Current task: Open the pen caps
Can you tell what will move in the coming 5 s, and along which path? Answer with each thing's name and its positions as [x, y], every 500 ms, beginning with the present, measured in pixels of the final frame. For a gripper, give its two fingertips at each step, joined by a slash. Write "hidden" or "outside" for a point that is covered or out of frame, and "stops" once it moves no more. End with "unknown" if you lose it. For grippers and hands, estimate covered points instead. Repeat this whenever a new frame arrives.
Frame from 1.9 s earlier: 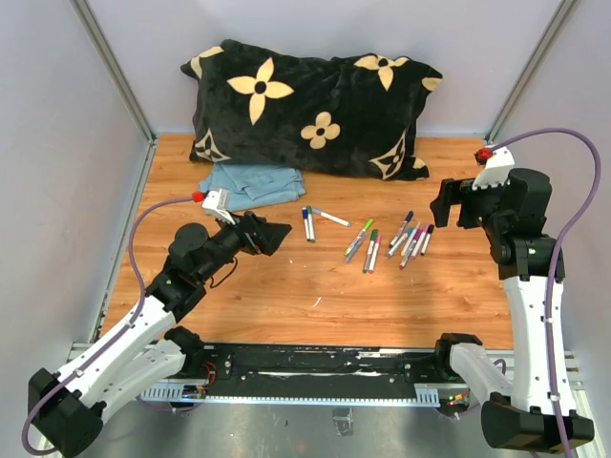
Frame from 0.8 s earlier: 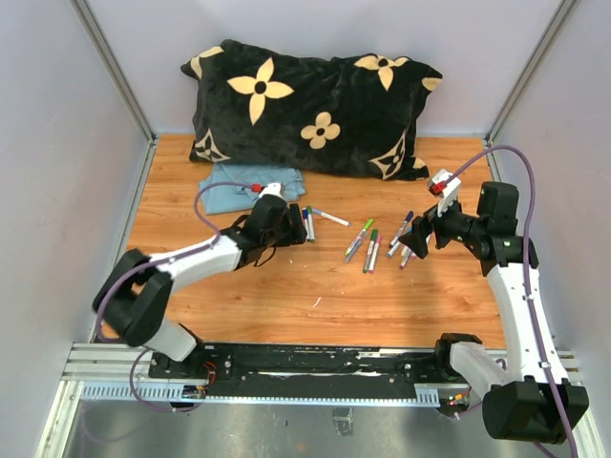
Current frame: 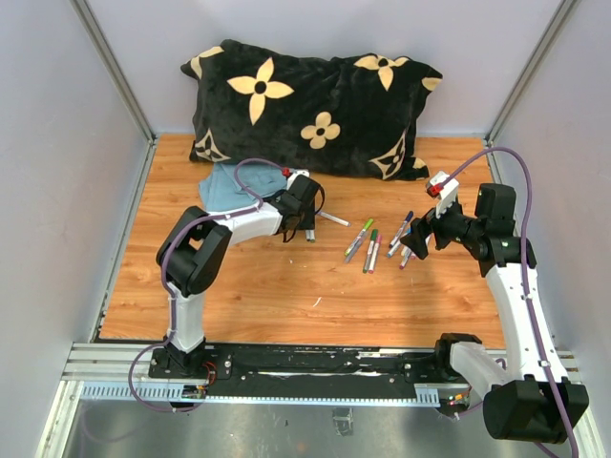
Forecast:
white marker body with blue tip: [306, 226] [300, 227] [296, 228] [289, 237] [285, 253] [307, 253] [325, 250] [337, 245] [340, 245] stops
blue marker cap: hidden hidden hidden [287, 229] [288, 237] [307, 235] [323, 232] [334, 227] [337, 227] [335, 226] [332, 230]
robot's left gripper: [294, 222]/[309, 222] [294, 225]/[306, 225] [293, 228]/[299, 229] [282, 244]/[284, 244] [284, 256]/[285, 256] [308, 255]/[309, 255] [329, 254]/[330, 254] [337, 246]/[338, 246] [341, 249]/[342, 249] [326, 254]/[338, 251] [313, 233]/[324, 233]
robot's right gripper: [401, 239]/[425, 215] [401, 239]/[425, 215] [400, 239]/[423, 216] [385, 246]/[403, 225] [370, 251]/[380, 233] [347, 262]/[355, 245] [335, 263]/[346, 255] [336, 262]/[341, 259] [337, 261]/[339, 260] [337, 257]/[337, 257] [341, 261]/[342, 259]

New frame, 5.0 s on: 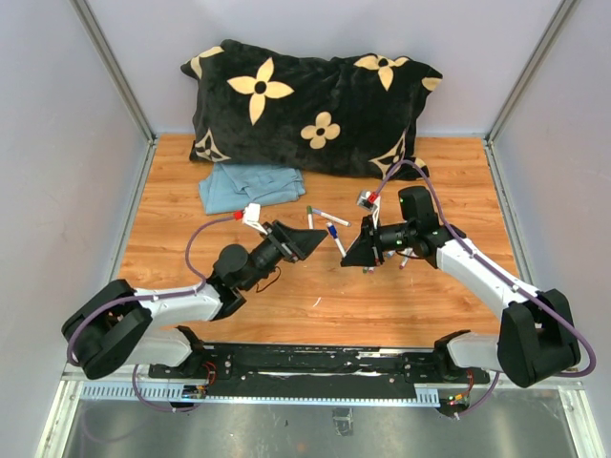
white marker body with blue tip: [341, 248] [342, 252] [343, 254] [344, 258] [340, 261] [338, 269] [324, 275] [295, 280] [268, 294] stops
blue marker cap: [332, 230] hidden hidden hidden hidden [271, 207] [264, 234] [253, 258] hidden [231, 276] hidden
robot's left gripper: [315, 231]/[327, 231] [333, 228]/[343, 228] [341, 231]/[343, 231] [343, 237]/[345, 237] [338, 240]/[339, 239] [283, 203]/[284, 201] [271, 225]/[273, 223] [242, 260]/[245, 257] [229, 269]/[232, 266] [222, 279]/[230, 270] [220, 282]/[231, 271]
robot's right gripper: [342, 261]/[342, 260] [343, 266]/[343, 264] [343, 267]/[344, 264] [339, 265]/[341, 257] [335, 267]/[336, 266] [330, 275]/[331, 273] [328, 278]/[328, 277] [284, 286]/[285, 285] [264, 299]/[265, 297] [263, 298]/[266, 295] [265, 295]/[269, 288]

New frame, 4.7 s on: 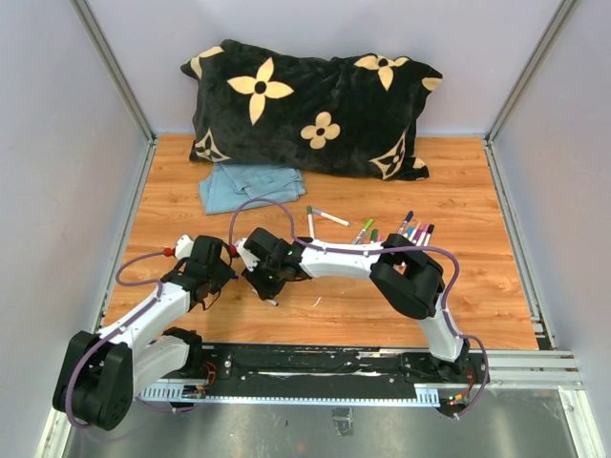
white marker body with green tip: [311, 225] [311, 225] [311, 225] [311, 225] [311, 225] [311, 225] [311, 225] [311, 225] [310, 227] [301, 239] [293, 250]
robot's left gripper: [221, 279]/[230, 270] [220, 277]/[232, 264] [241, 262]/[255, 253] [263, 260]/[274, 254] [290, 247]/[316, 247] [293, 246]/[322, 245] [295, 246]/[323, 245] [303, 234]/[319, 234] [303, 228]/[311, 228] [297, 237]/[301, 237] [286, 257]/[290, 257]
robot's right gripper: [263, 297]/[266, 292] [266, 295]/[272, 282] [295, 294]/[293, 271] [358, 252]/[364, 229] [361, 249]/[369, 227] [361, 249]/[369, 227] [361, 249]/[369, 227] [361, 249]/[369, 228] [361, 249]/[368, 228] [359, 251]/[365, 230] [349, 257]/[355, 241]

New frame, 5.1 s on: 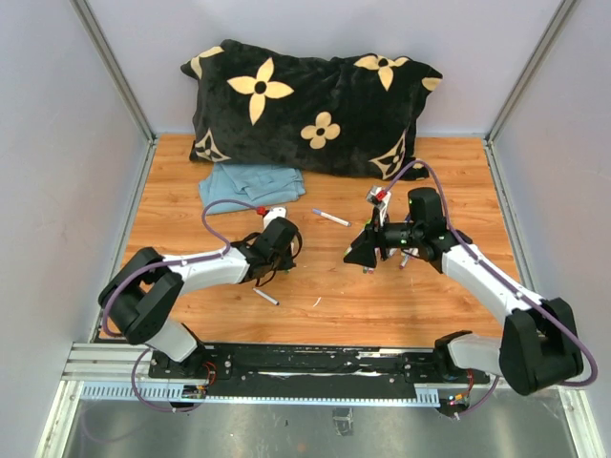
white marker body with green tip: [290, 254] [301, 260] [312, 266] [318, 265] [322, 264] [326, 264] [327, 263] [330, 257] [336, 254] [339, 256] [340, 257]
green marker cap: hidden hidden [314, 249] [320, 247] [324, 245] [325, 244] [323, 243] [326, 237] [329, 233] stops
robot's left gripper: [287, 258]/[291, 258] [298, 269]/[302, 269] [310, 271]/[313, 270] [316, 272]/[320, 271] [321, 269]/[324, 268] [325, 268]/[329, 267] [326, 268]/[329, 267] [311, 269]/[325, 267] [299, 259]/[320, 263] [301, 244]/[316, 252] [301, 247]/[314, 255]
robot's right gripper: [344, 258]/[351, 245] [335, 252]/[344, 247] [330, 256]/[340, 255] [321, 264]/[330, 264] [319, 262]/[326, 263] [319, 260]/[324, 261] [322, 261]/[323, 261] [324, 253]/[325, 253] [332, 250]/[332, 249] [335, 254]/[335, 253] [335, 256]/[335, 255]

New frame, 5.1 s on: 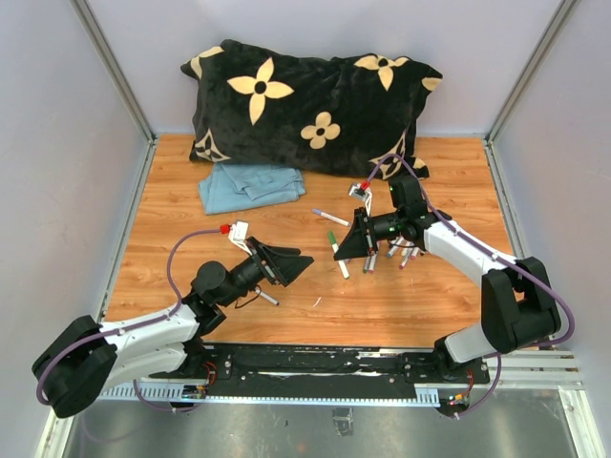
white marker body with green tip: [340, 258] [336, 262] [334, 265] [334, 266] [333, 266] [325, 261] [317, 261] [316, 271] [304, 281] [292, 281] [282, 287]
robot's left gripper: [299, 250]/[312, 257] [302, 249]/[312, 254] [310, 246]/[321, 248] [324, 244]/[331, 245] [329, 243]/[330, 243] [319, 239]/[320, 239] [304, 235]/[305, 235] [259, 207]/[260, 207] [250, 250]/[251, 248] [241, 269]/[243, 267] [237, 272]/[239, 270]
robot's right gripper: [335, 256]/[335, 255] [331, 260]/[331, 259] [329, 264]/[329, 263] [328, 265]/[328, 264] [327, 267]/[327, 262] [321, 271]/[321, 268] [313, 269]/[313, 267] [313, 281]/[313, 279] [301, 291]/[301, 288] [295, 290]/[296, 287] [284, 294]/[286, 291]

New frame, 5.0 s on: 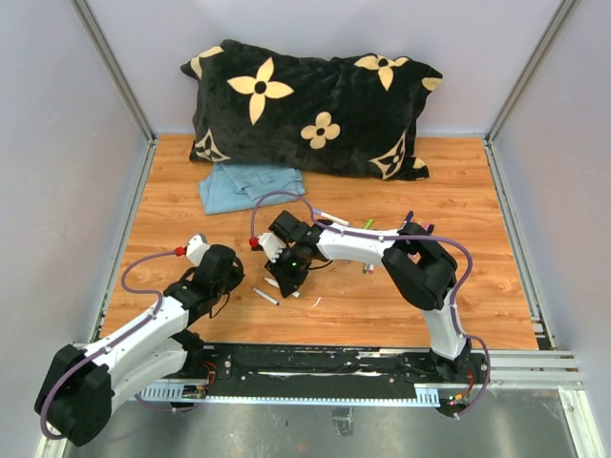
robot's left gripper: [237, 271]/[239, 270] [237, 264]/[240, 262] [235, 265]/[241, 260] [234, 261]/[240, 255] [239, 252]/[253, 242] [249, 246]/[270, 244] [246, 220]/[274, 225] [223, 223]/[255, 232] [217, 222]/[251, 229] stops
robot's right gripper: [284, 294]/[286, 291] [284, 292]/[286, 290] [283, 292]/[286, 288] [282, 293]/[288, 284] [305, 259]/[310, 241] [359, 222]/[368, 202] [348, 220]/[357, 191] [334, 220]/[344, 196] [337, 223]/[345, 204] [336, 225]/[341, 213] [336, 225]/[339, 217]

